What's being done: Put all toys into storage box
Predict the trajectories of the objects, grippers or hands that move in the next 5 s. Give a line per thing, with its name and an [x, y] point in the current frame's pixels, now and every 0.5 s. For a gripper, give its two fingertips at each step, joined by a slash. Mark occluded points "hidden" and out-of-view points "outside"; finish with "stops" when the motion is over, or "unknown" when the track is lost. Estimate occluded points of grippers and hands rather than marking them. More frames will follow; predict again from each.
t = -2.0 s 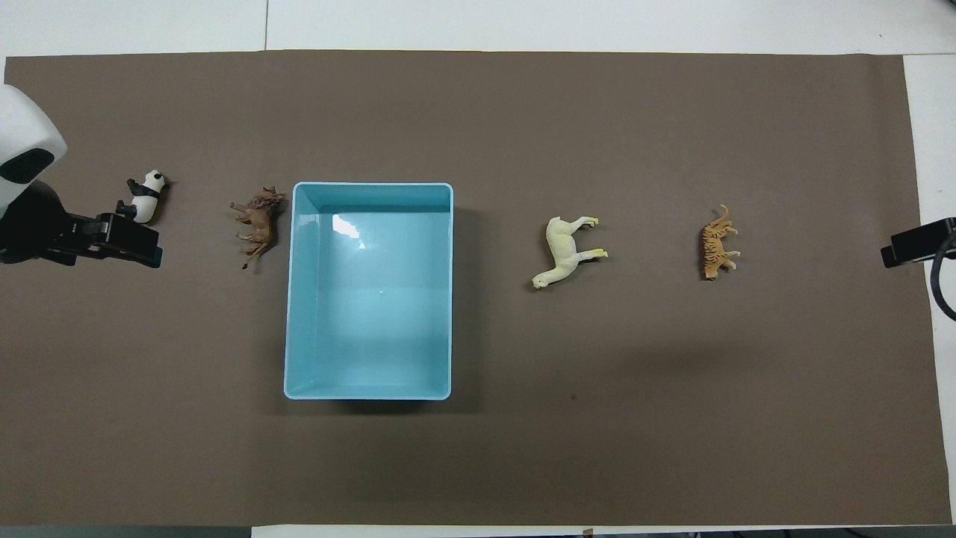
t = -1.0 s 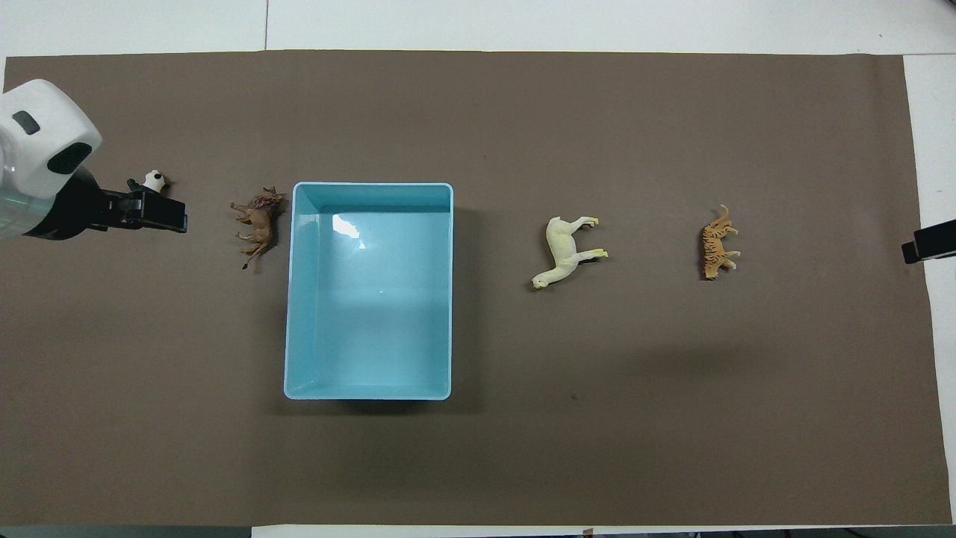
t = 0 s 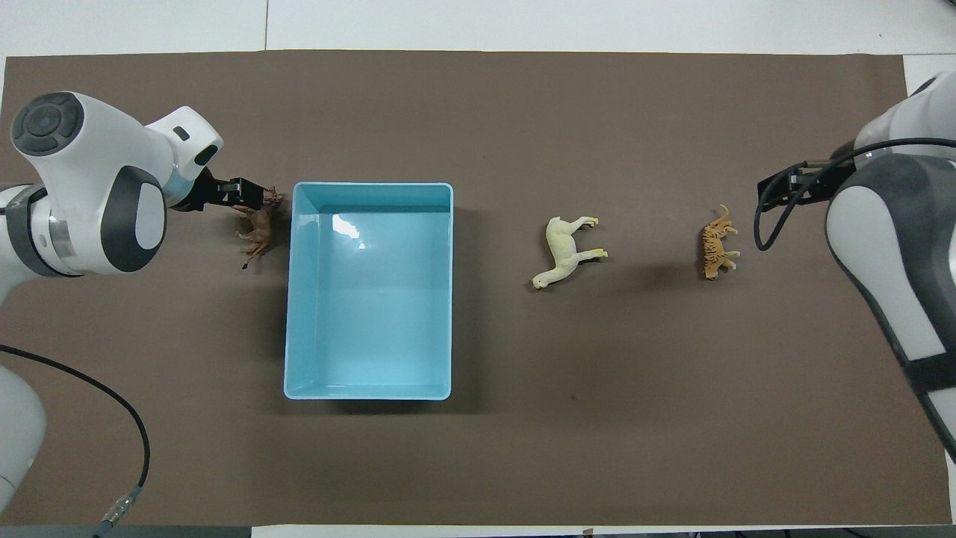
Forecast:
brown toy lion: [260, 224] [260, 224] [253, 223] [234, 201] [330, 244] [407, 283] [420, 291] [420, 291] hidden hidden [420, 291]
orange toy tiger: [717, 245] [717, 245] [717, 245] [717, 243] [717, 242] hidden hidden [399, 253] hidden [366, 250] [366, 250]
robot's left gripper: [253, 201]/[200, 203] [270, 218]/[219, 219] [267, 220]/[234, 220] [240, 192]/[204, 196] [344, 230]/[305, 239] [371, 236]/[309, 246] [164, 183]/[102, 184] [130, 191]/[68, 190] [153, 193]/[97, 190] [161, 199]/[119, 197] [148, 198]/[117, 197]
robot's right gripper: [830, 203]/[764, 203] [775, 206]/[717, 207] [750, 213]/[697, 215] [741, 231]/[690, 233] [726, 237]/[699, 237] [720, 229]/[705, 229] [689, 188]/[669, 185] [433, 209]/[413, 204] [376, 237]/[356, 230] [444, 241]/[384, 215] [576, 184]/[514, 175]

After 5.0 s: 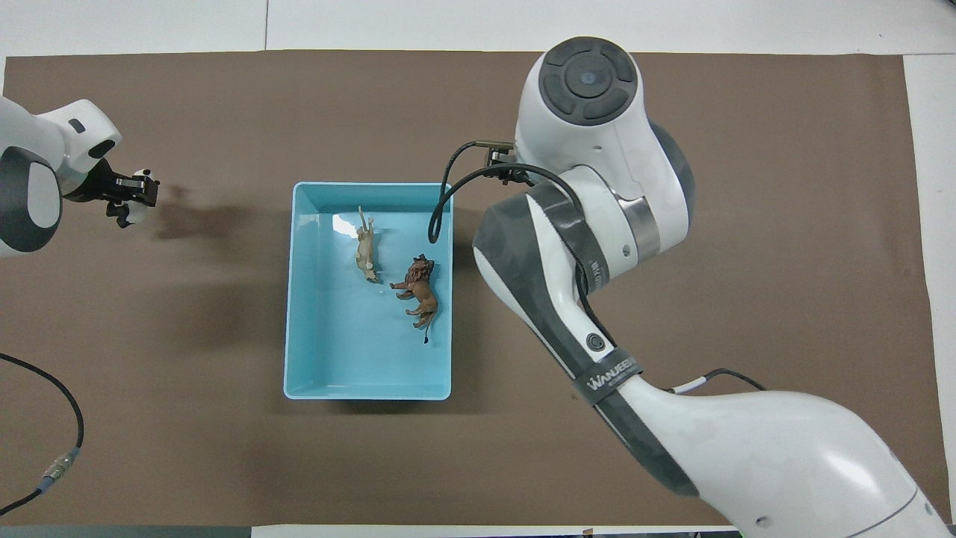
black and white toy panda: [133, 200] [258, 230] [371, 285] [354, 301] [336, 317] stops
orange toy tiger: [366, 250] [366, 250] hidden hidden [345, 235] [345, 235] [342, 235] [343, 242] stops
cream toy horse: hidden [566, 251] [566, 251] hidden hidden [386, 232] [362, 245] [382, 256] stops
robot's left gripper: [147, 199]/[117, 197] [272, 223]/[244, 226] [388, 275]/[359, 282] [352, 229]/[290, 250] [221, 214]/[149, 229] [182, 228]/[102, 238] [158, 233]/[77, 241] [162, 244]/[81, 249] stops
robot's right gripper: [569, 187]/[508, 177] [600, 207]/[547, 211] [587, 224]/[537, 231] [572, 233]/[548, 237] [560, 211]/[531, 212] [386, 207]/[353, 196] [386, 230]/[330, 200] [506, 184]/[441, 148] [742, 110]/[672, 104] [873, 150]/[803, 157] [905, 204]/[832, 212]

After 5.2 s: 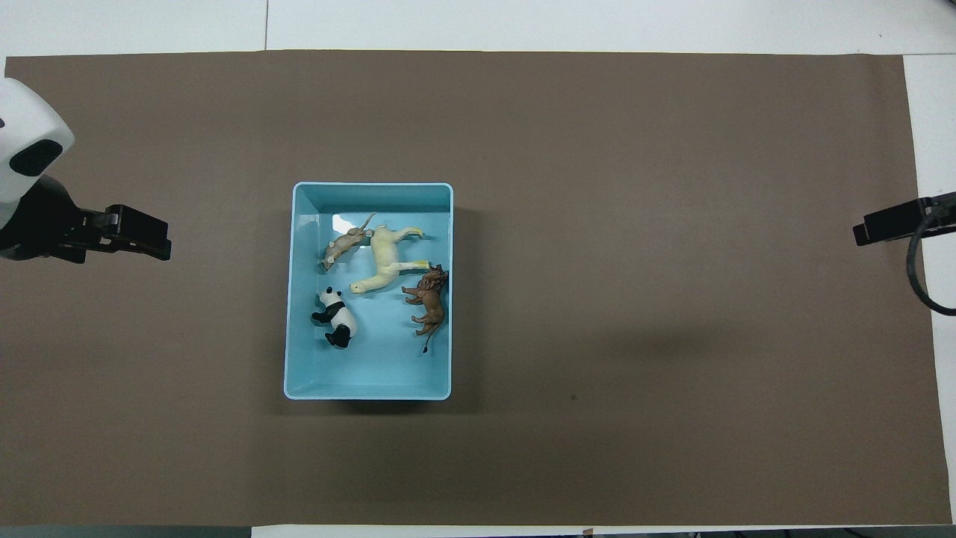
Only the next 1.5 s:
robot's right gripper: [939, 225]/[862, 235] outside/[886, 258] outside/[887, 266] outside/[899, 272]

